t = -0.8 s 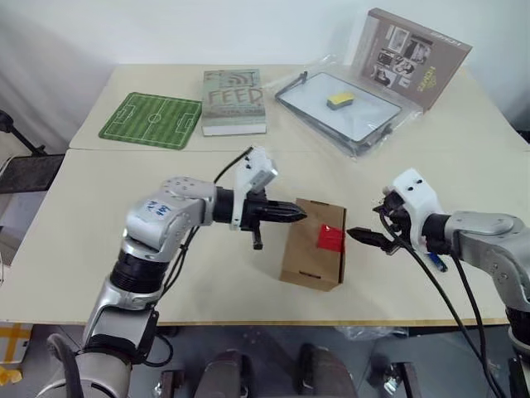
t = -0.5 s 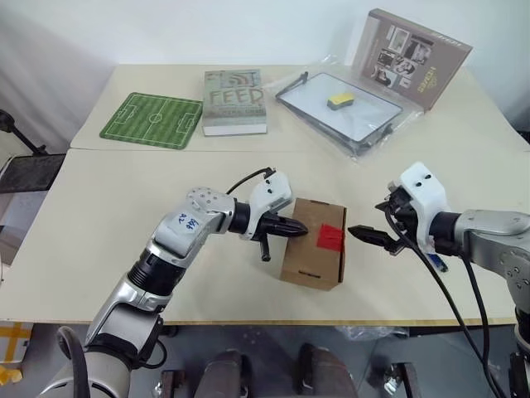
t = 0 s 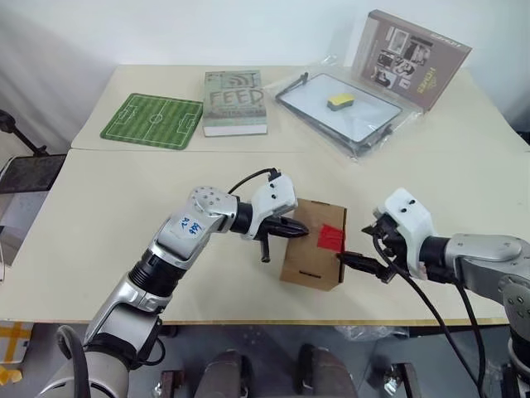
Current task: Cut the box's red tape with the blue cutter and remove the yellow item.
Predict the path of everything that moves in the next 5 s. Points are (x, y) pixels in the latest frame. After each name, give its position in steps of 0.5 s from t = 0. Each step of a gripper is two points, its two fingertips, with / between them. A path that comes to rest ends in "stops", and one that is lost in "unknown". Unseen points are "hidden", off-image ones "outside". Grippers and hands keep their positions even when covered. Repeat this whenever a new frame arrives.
brown cardboard box with red tape: (314, 245) (320, 245) (322, 247) (321, 247) (321, 245) (332, 236) (347, 220) (344, 217) (344, 215) (343, 219) (342, 223)
left gripper: (309, 232)/(307, 229) (310, 236)/(308, 233) (308, 239)/(306, 235) (305, 241)/(303, 238) (305, 242)/(303, 238) (308, 237)/(306, 233) (311, 226)/(309, 222) (300, 214)/(298, 211) (314, 180)/(312, 177) (316, 206)/(313, 203) (299, 224)/(297, 221)
right gripper: (336, 256)/(339, 254) (347, 271)/(349, 269) (351, 283)/(354, 280) (344, 258)/(346, 255) (338, 254)/(340, 251) (349, 239)/(351, 237) (369, 207)/(371, 205) (367, 201)/(369, 197) (368, 194)/(370, 191) (375, 202)/(378, 198) (386, 208)/(389, 205)

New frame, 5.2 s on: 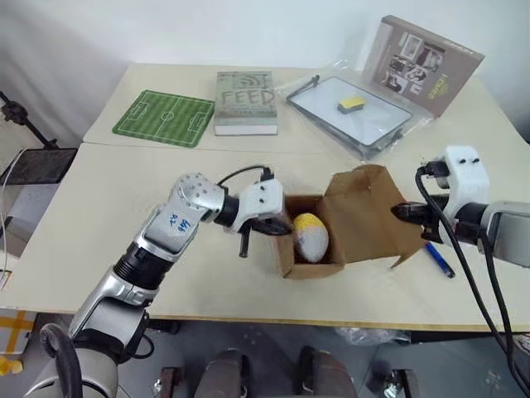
brown cardboard box with red tape: (342, 225) (338, 227) (339, 226) (350, 220) (356, 218) (356, 218) (355, 219) (352, 220) (344, 220) stops
yellow and white egg-shaped item: (310, 237) (315, 233) (317, 229) (317, 229) (317, 229) (318, 227) (325, 219) (315, 199) (241, 156) (195, 194) (186, 206)
left gripper: (292, 231)/(291, 228) (288, 237)/(287, 234) (291, 228)/(289, 226) (286, 220)/(284, 217) (294, 218)/(291, 204) (319, 237)/(318, 210) (326, 223)/(325, 205) (317, 197)/(314, 187) (242, 156)/(236, 146) (211, 186)/(193, 172) (237, 184)/(207, 158)
right gripper: (391, 211)/(393, 207) (378, 229)/(380, 226) (366, 230)/(369, 228) (379, 216)/(394, 207) (397, 228)/(423, 201) (395, 264)/(417, 223) (396, 261)/(422, 220) (398, 249)/(427, 209) (399, 213)/(421, 172) (391, 205)/(404, 169) (394, 206)/(406, 171)

